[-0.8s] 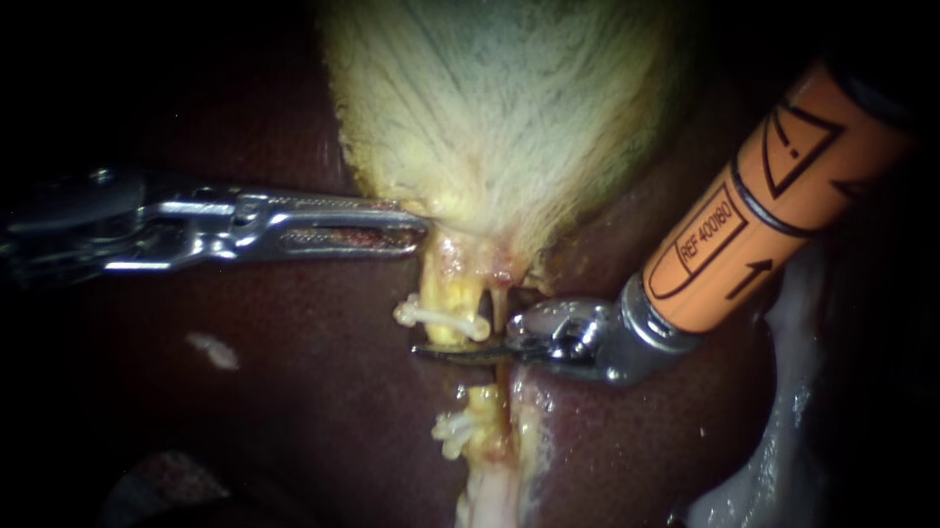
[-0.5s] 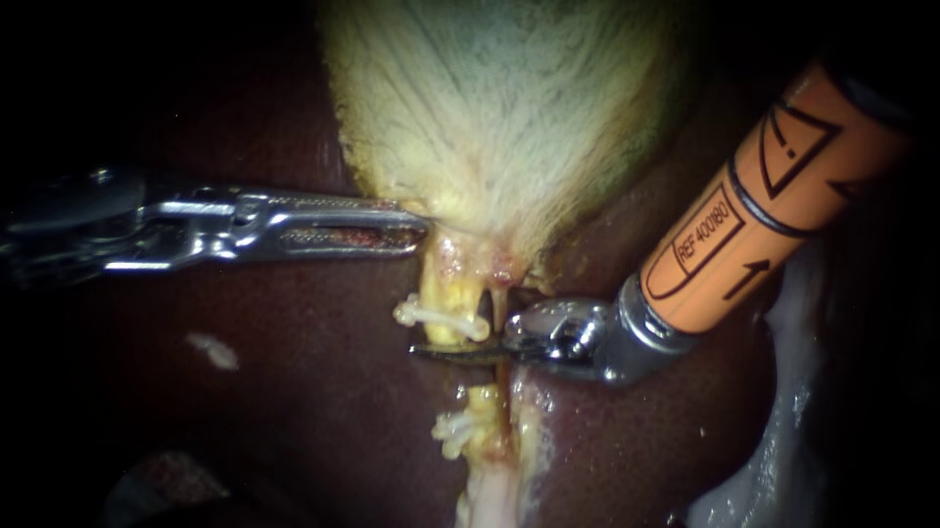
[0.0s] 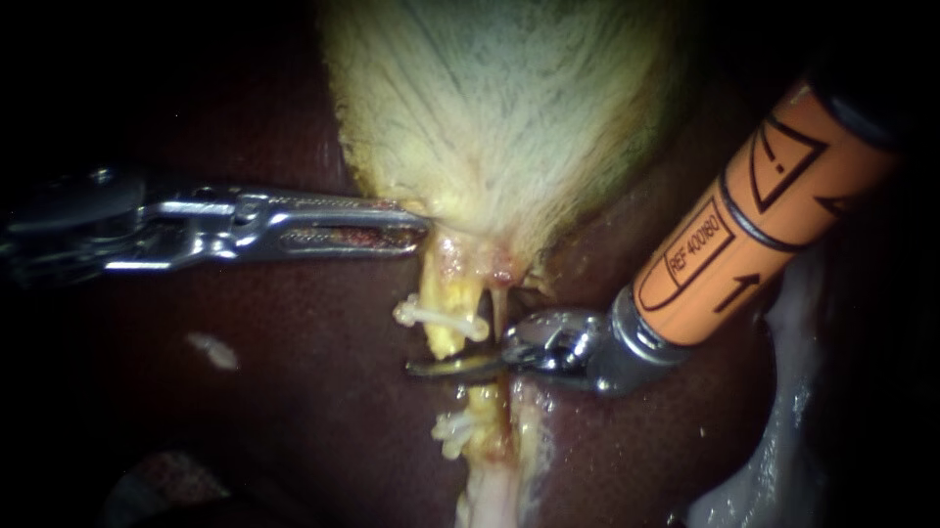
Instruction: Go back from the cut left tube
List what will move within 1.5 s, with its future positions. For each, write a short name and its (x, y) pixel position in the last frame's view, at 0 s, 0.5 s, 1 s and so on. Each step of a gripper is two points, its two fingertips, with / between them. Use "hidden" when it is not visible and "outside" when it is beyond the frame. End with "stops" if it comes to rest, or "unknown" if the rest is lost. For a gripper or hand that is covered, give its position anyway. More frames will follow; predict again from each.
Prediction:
right gripper: (408, 362)/(407, 373) (411, 351)/(410, 396) (483, 333)/(489, 394) (554, 316)/(569, 391)

